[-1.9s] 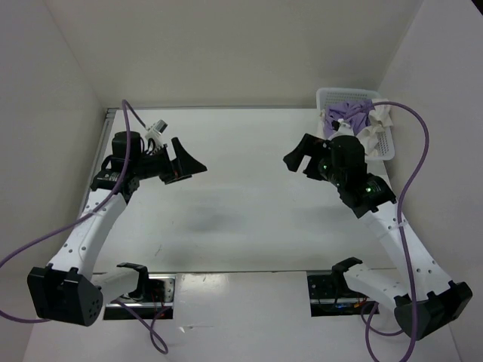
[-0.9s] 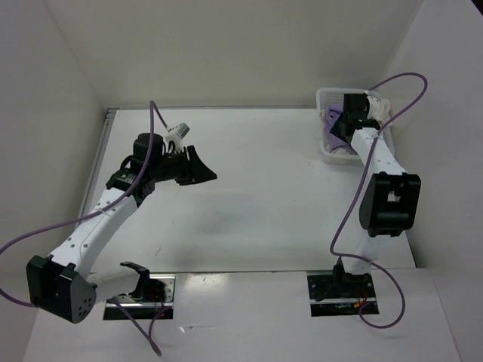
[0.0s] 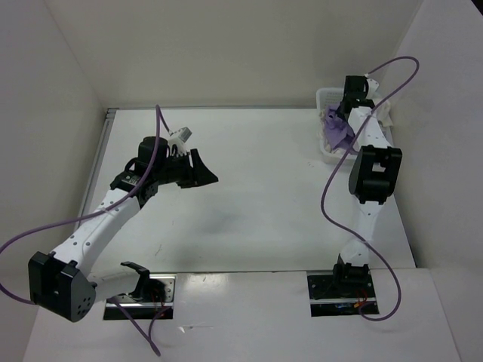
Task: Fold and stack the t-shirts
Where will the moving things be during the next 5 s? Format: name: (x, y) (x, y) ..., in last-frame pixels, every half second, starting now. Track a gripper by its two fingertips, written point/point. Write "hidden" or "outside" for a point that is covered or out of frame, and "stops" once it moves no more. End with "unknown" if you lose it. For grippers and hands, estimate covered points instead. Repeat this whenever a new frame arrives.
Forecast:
purple t-shirt: (345, 126) (363, 80) (247, 144) (225, 166) (242, 158) (277, 142) (267, 164) (255, 178) (255, 178) (253, 177) (241, 175)
robot's left gripper: (209, 179)/(218, 178) (206, 173)/(217, 171) (170, 165)/(180, 157) (160, 160)/(172, 153) (165, 160)/(177, 154) (171, 156)/(182, 150) (161, 156)/(173, 149) (176, 181)/(191, 173) (172, 195)/(185, 186) (180, 187)/(180, 186) (170, 162)/(170, 162)
robot's right gripper: (346, 116)/(346, 116) (354, 26)/(354, 26) (281, 23)/(281, 23) (225, 86)/(225, 86) (252, 63)/(252, 63) (269, 47)/(269, 47) (196, 129)/(207, 131) (296, 159)/(302, 162) (311, 175)/(321, 181) (308, 183)/(308, 183) (305, 162)/(305, 162)

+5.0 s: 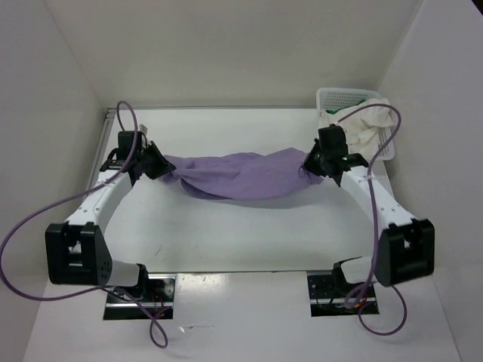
purple t-shirt: (241, 175) (230, 169) (226, 165) (225, 164) (225, 164) (225, 164) (225, 164) (224, 164) (226, 164) (243, 174) (251, 178)
robot's left gripper: (173, 167)/(173, 167) (149, 125)/(149, 125) (169, 143)/(174, 141) (166, 151)/(168, 149) (180, 194)/(187, 185) (180, 201)/(187, 190) (185, 195)/(185, 195) (174, 184)/(174, 184) (165, 170)/(165, 170) (154, 167)/(154, 167) (154, 171)/(154, 171)
robot's right gripper: (304, 166)/(304, 166) (318, 124)/(318, 124) (286, 154)/(287, 154) (291, 144)/(293, 145) (286, 150)/(287, 150) (285, 155)/(287, 156) (286, 155)/(290, 157) (286, 168)/(288, 168) (283, 154)/(283, 154) (286, 134)/(288, 134) (303, 167)/(304, 167)

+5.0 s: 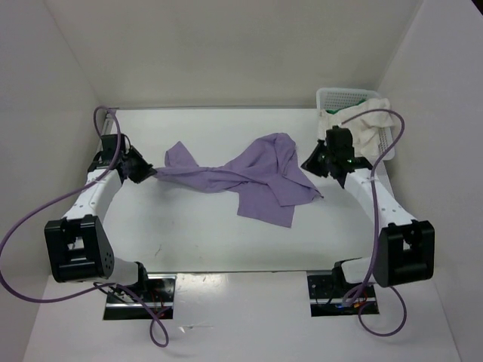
purple t-shirt: (251, 178) (251, 178) (251, 178) (251, 178) (251, 178) (251, 178) (251, 178) (247, 176) (252, 124) (239, 126) (218, 143)
robot's left gripper: (154, 171)/(154, 171) (159, 169)/(159, 169) (162, 170)/(162, 170) (163, 172)/(163, 172) (163, 173)/(163, 173) (163, 173)/(163, 173) (163, 174)/(163, 174) (171, 160)/(171, 160) (94, 63)/(94, 63) (84, 57)/(84, 57) (115, 91)/(115, 91)
robot's right gripper: (303, 167)/(304, 167) (318, 190)/(325, 198) (316, 187)/(321, 195) (317, 187)/(321, 194) (316, 191)/(321, 199) (314, 195)/(318, 201) (315, 192)/(317, 196) (308, 164)/(308, 164) (399, 32)/(399, 32) (343, 14)/(343, 14) (301, 46)/(301, 46)

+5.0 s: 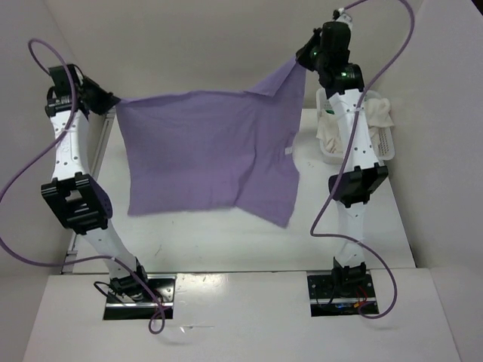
purple t-shirt: (217, 148) (223, 71) (220, 149) (222, 165) (222, 160) (222, 157) stops
robot's left gripper: (117, 97)/(117, 97) (92, 54)/(92, 54) (124, 171)/(124, 171) (128, 193)/(128, 193) (129, 187)/(129, 187) (129, 181)/(129, 181) (124, 178)/(131, 168) (133, 201)/(137, 195) (136, 201)/(137, 200) (131, 195)/(131, 195) (130, 196)/(130, 196)
robot's right gripper: (299, 51)/(299, 51) (331, 20)/(331, 20) (310, 181)/(310, 181) (305, 201)/(305, 201) (298, 161)/(298, 161) (292, 147)/(292, 147) (285, 141)/(293, 144) (298, 178)/(301, 180) (299, 181)/(300, 182) (300, 166)/(302, 167) (302, 177)/(304, 177)

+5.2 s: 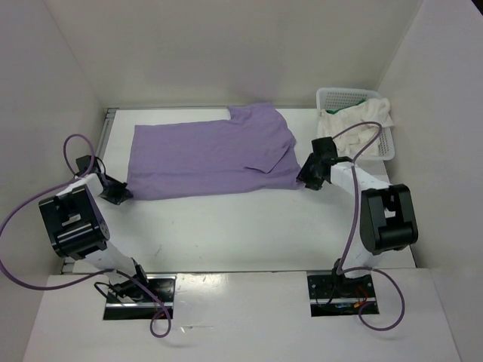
purple t-shirt: (221, 155) (222, 155) (231, 162) (234, 164) (234, 164) (234, 164) (234, 164) (234, 164) (234, 164) (233, 169) (231, 182)
robot's left gripper: (130, 196)/(130, 196) (130, 195)/(130, 195) (128, 210)/(128, 210) (158, 186)/(158, 186) (187, 183)/(187, 183) (180, 189)/(180, 189) (166, 195)/(166, 195) (167, 190)/(167, 190) (195, 190)/(195, 190) (186, 203)/(186, 203) (182, 218)/(182, 218)
robot's right gripper: (299, 181)/(306, 185) (303, 182)/(303, 182) (315, 200)/(315, 200) (312, 176)/(312, 176) (281, 185)/(286, 188) (281, 184)/(283, 185) (276, 173)/(276, 173) (261, 155)/(267, 158) (264, 186)/(264, 186) (260, 198)/(260, 198) (259, 215)/(259, 215)

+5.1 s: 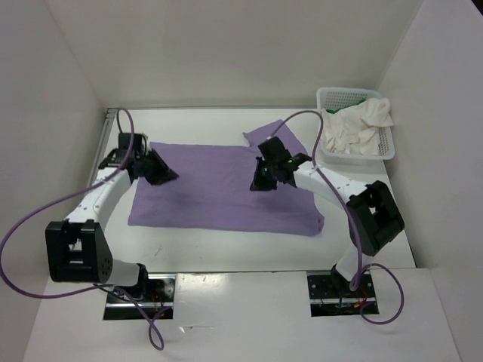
purple t-shirt: (230, 185) (230, 185) (230, 185) (230, 185) (230, 185) (230, 185) (230, 185) (230, 185) (229, 189) (227, 194) (226, 199)
robot's left gripper: (176, 177)/(177, 176) (149, 149)/(156, 143) (144, 144)/(150, 139) (151, 144)/(156, 141) (152, 146)/(152, 146) (149, 148)/(149, 148) (154, 149)/(154, 149) (154, 149)/(154, 149) (150, 145)/(150, 145) (148, 163)/(148, 163) (136, 166)/(136, 166)
robot's right gripper: (252, 188)/(252, 188) (252, 169)/(252, 169) (251, 170)/(251, 170) (249, 170)/(250, 170) (254, 149)/(260, 150) (275, 115)/(284, 118) (277, 120)/(288, 124) (279, 122)/(279, 122) (288, 132)/(288, 132) (299, 168)/(299, 168) (308, 181)/(308, 181)

